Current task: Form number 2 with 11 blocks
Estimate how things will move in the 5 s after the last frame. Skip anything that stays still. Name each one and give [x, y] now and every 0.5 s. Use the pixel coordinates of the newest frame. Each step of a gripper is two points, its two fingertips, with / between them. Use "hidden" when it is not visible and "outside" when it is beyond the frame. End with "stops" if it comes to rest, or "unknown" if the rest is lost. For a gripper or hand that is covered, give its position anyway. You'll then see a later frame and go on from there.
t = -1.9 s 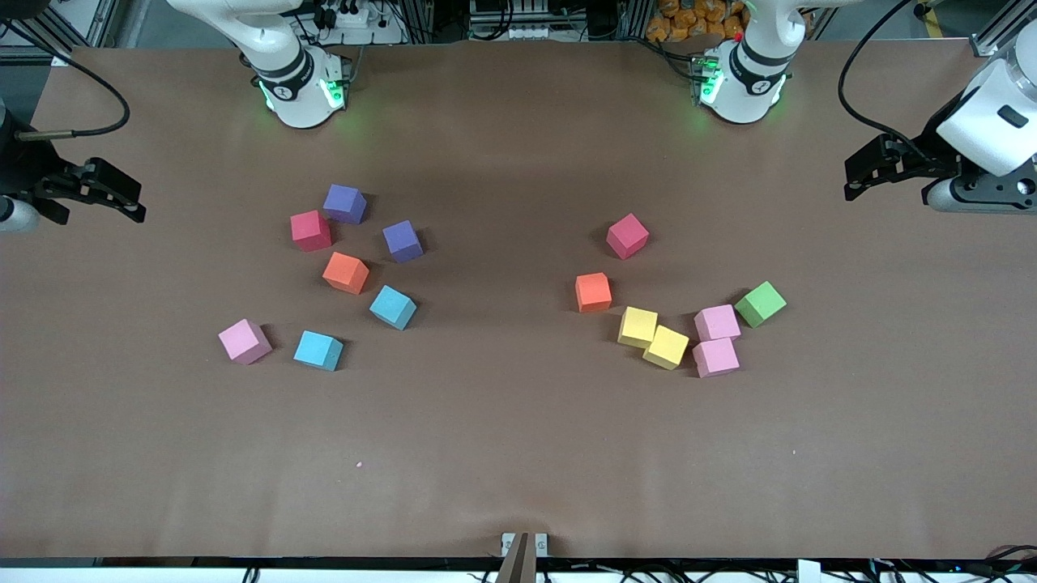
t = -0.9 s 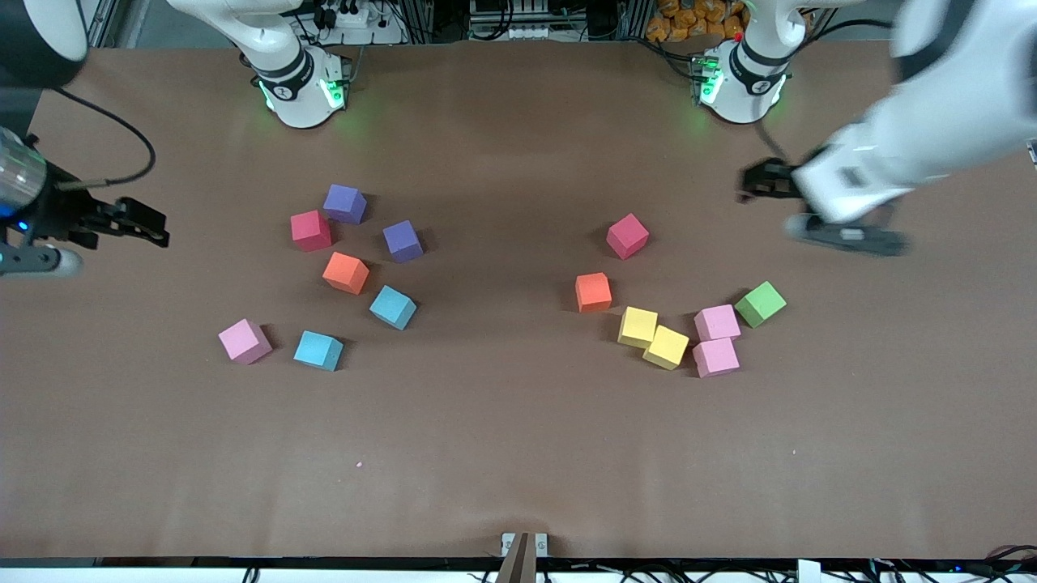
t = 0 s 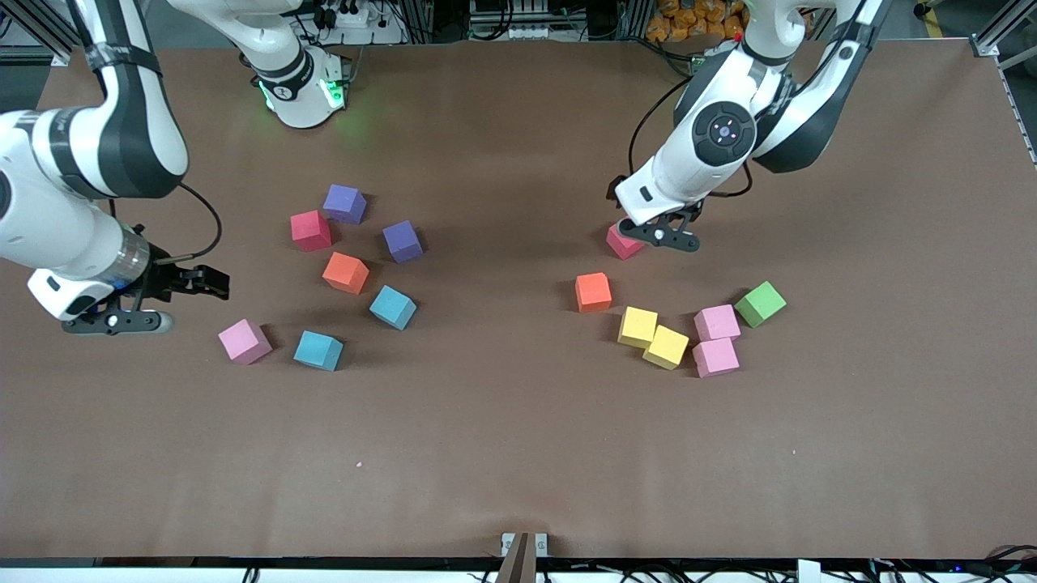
pink cube: [716, 324] [716, 324] [716, 324] [716, 324] [716, 324] [716, 324] [716, 324] [716, 324] [705, 316] [662, 283] [619, 251]
robot's left gripper: [620, 206]/[666, 217] [613, 235]/[657, 248] [646, 269]/[691, 281] [697, 295]/[742, 304] [700, 305]/[745, 312] [703, 320]/[747, 317] [697, 327]/[740, 320] [699, 327]/[742, 321] [701, 324]/[739, 320] [701, 321]/[728, 318] [630, 268]/[658, 265]
robot's right gripper: [172, 297]/[225, 295] [215, 302]/[264, 301] [255, 300]/[299, 302] [300, 285]/[341, 296] [317, 276]/[355, 290] [328, 272]/[366, 285] [328, 272]/[366, 284] [319, 271]/[359, 281] [322, 264]/[361, 273] stops

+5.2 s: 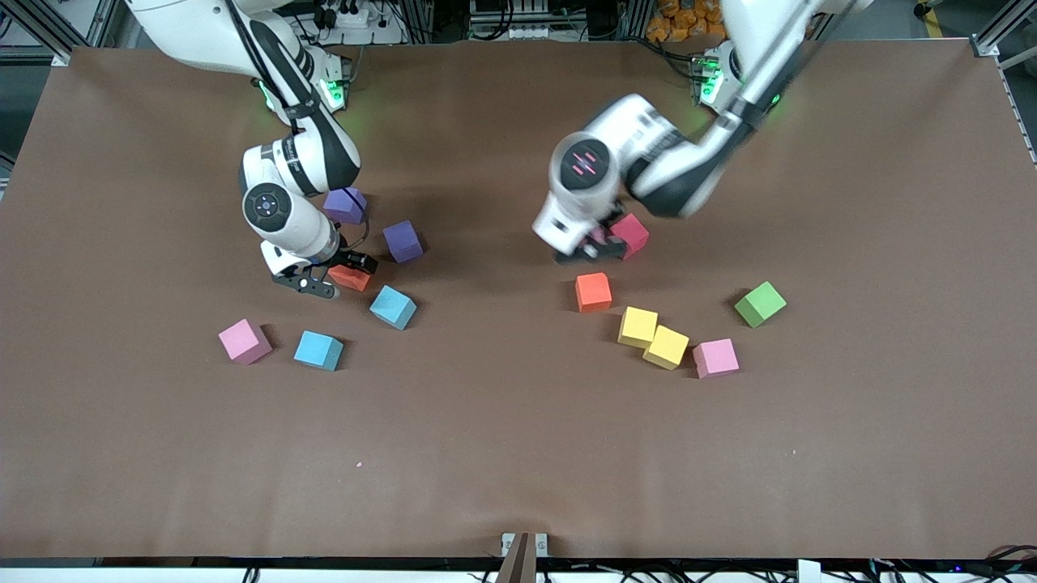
orange cube: [350, 272] [350, 273] [346, 270] [337, 262] [342, 254] [372, 237] [408, 220] [437, 209] [460, 199] [468, 194] [477, 187]
pink cube: [599, 236] [541, 194] [511, 173] [515, 179] stops
robot's left gripper: [571, 230]/[599, 226] [506, 172]/[531, 169] [499, 172]/[522, 169] [505, 178]/[527, 176] [499, 182]/[536, 178] [530, 206]/[573, 196] [620, 290]/[668, 286] [668, 342]/[715, 335] [691, 364]/[736, 356] stops
robot's right gripper: [329, 259]/[367, 270] [338, 261]/[367, 269] [333, 259]/[357, 266] [320, 247]/[345, 255] [331, 239]/[353, 253] [367, 222]/[385, 241] [410, 200]/[422, 222] [444, 198]/[451, 222] [463, 183]/[468, 207] [469, 182]/[471, 206] [479, 175]/[480, 198]

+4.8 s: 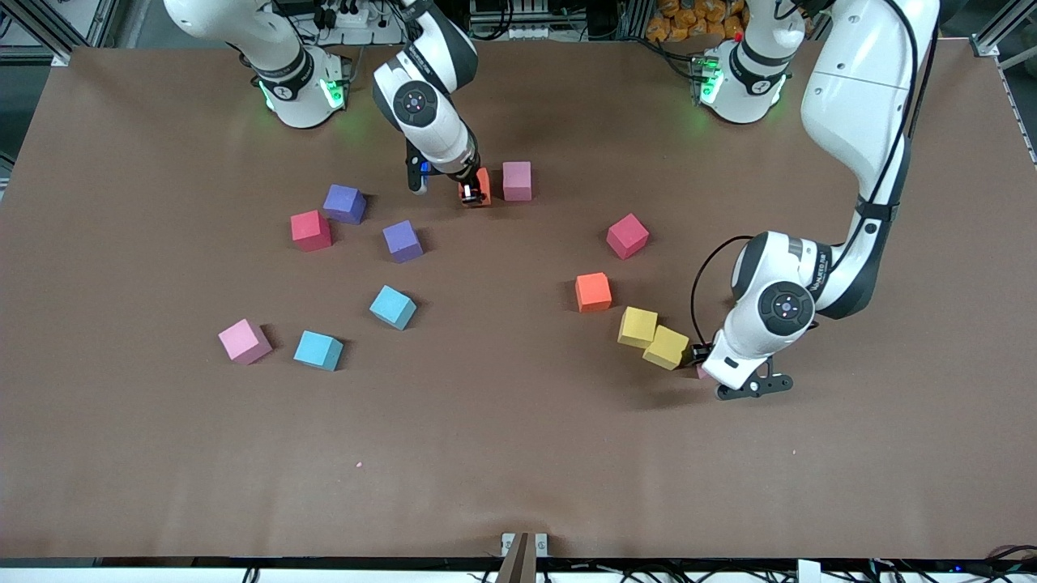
pink cube: [715, 358] [716, 361] hidden hidden hidden hidden [564, 198] [560, 193] [555, 187] stops
robot's left gripper: [695, 362]/[739, 355] [700, 360]/[728, 356] [696, 331]/[726, 328] [611, 276]/[638, 265] [564, 226]/[580, 205] [553, 212]/[558, 187] [560, 211]/[560, 187] [557, 206]/[555, 182] [551, 201]/[551, 178] stops
robot's right gripper: [477, 175]/[479, 198] [483, 175]/[484, 198] [487, 173]/[488, 196] [491, 172]/[492, 194] [492, 168]/[493, 195] [492, 160]/[494, 196] [490, 152]/[493, 189] [452, 181]/[458, 219] [405, 206]/[417, 243] [394, 211]/[411, 246] [389, 217]/[406, 251]

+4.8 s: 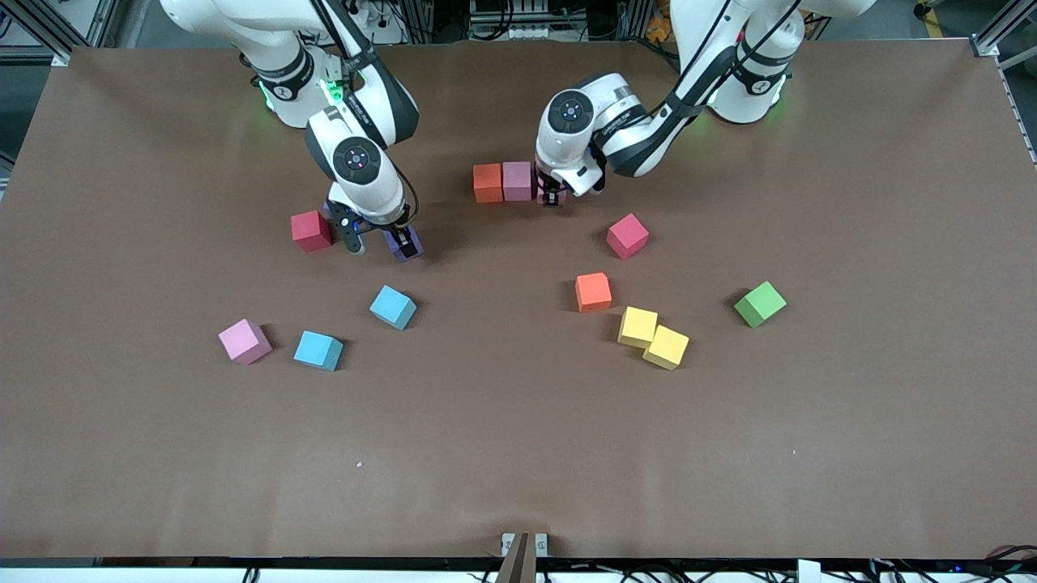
purple cube: [403, 241] [405, 245] [405, 245] [405, 245] [405, 245] [405, 245] [405, 243] [404, 242] [419, 239] [481, 226] [524, 217]
robot's left gripper: [547, 200]/[547, 177] [541, 198]/[541, 176] [541, 198]/[541, 176] [540, 198]/[540, 176] [535, 200]/[537, 166] [532, 195]/[538, 158] [537, 219]/[550, 181] [579, 290]/[605, 254] [631, 343]/[663, 312] [633, 359]/[657, 323] [630, 355]/[641, 313]
robot's right gripper: [391, 214]/[408, 248] [390, 227]/[408, 260] [389, 229]/[412, 259] [392, 227]/[416, 256] [395, 224]/[416, 255] [392, 224]/[413, 255] [389, 222]/[409, 253] [389, 222]/[409, 253] [402, 229]/[414, 247] [463, 212]/[480, 227] [518, 211]/[539, 221]

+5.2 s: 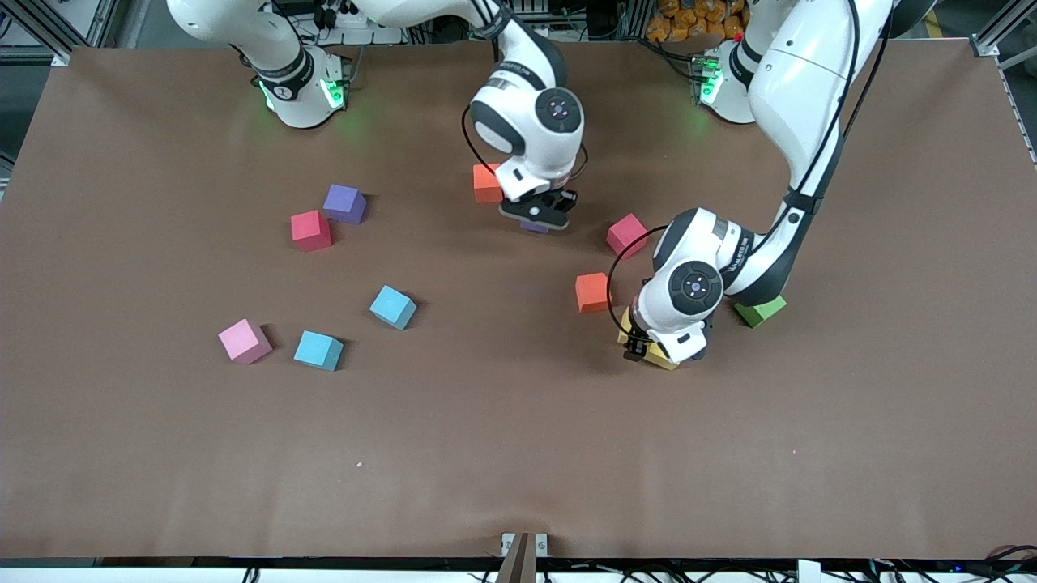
yellow cube: [637, 327] [637, 326] [640, 323] [643, 327] [646, 322] [651, 316] [655, 307] [657, 294] [656, 289] hidden hidden
robot's left gripper: [629, 347]/[639, 305] [630, 341]/[640, 300] [632, 335]/[639, 305] [635, 339]/[645, 316] [637, 328]/[653, 307] [644, 316]/[662, 296] [645, 313]/[666, 294] [648, 294]/[669, 276] [647, 288]/[669, 270] [628, 278]/[652, 261] [593, 270]/[618, 256]
robot's right gripper: [525, 208]/[547, 213] [536, 205]/[559, 203] [532, 212]/[554, 210] [529, 215]/[551, 213] [531, 214]/[553, 212] [532, 211]/[554, 209] [533, 209]/[555, 208] [535, 206]/[556, 205] [529, 206]/[563, 205] [518, 206]/[560, 207] [458, 253]/[504, 263]

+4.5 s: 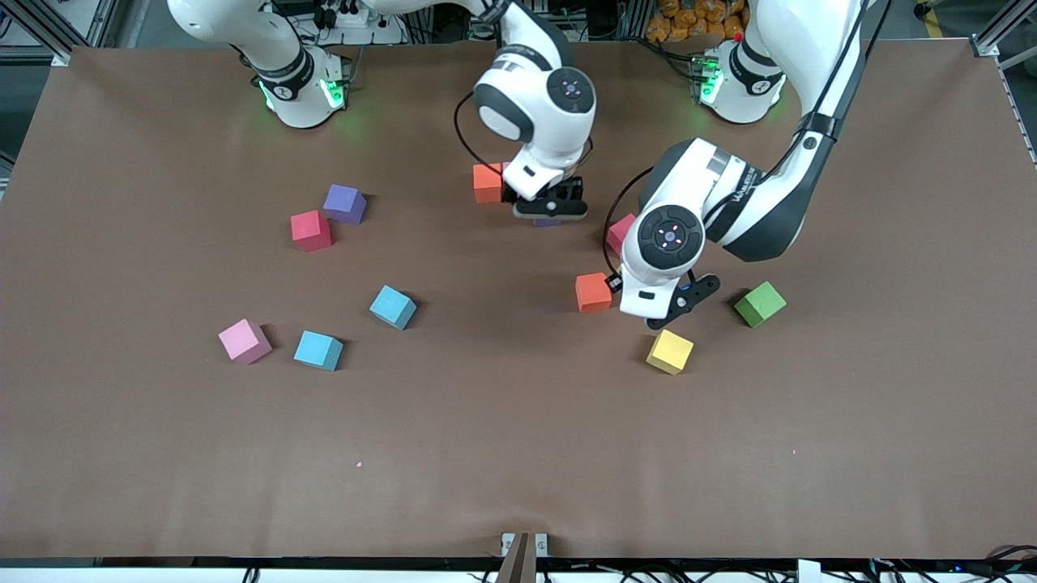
yellow cube: hidden hidden [578, 253] [570, 249] [557, 243] [551, 239] stops
light blue cube: [392, 306] [392, 306] [392, 306] [392, 306] [392, 306] [392, 306] [390, 306] [401, 300] [416, 292] [431, 278] [439, 272]
robot's left gripper: [627, 277]/[651, 261] [589, 268]/[614, 255] [565, 259]/[590, 250] [540, 239]/[565, 233] [540, 238]/[564, 233] [537, 236]/[560, 233] [534, 234]/[557, 232] [536, 232]/[559, 230] [536, 231]/[559, 230] [527, 231]/[565, 229] [527, 242]/[570, 238]
robot's right gripper: [515, 208]/[558, 210] [451, 258]/[496, 270] [383, 303]/[425, 323] [369, 306]/[408, 324] [371, 300]/[408, 318] [375, 297]/[410, 315] [371, 291]/[405, 309] [383, 294]/[404, 308] [411, 279]/[429, 295] [425, 262]/[440, 282] [433, 257]/[444, 279]

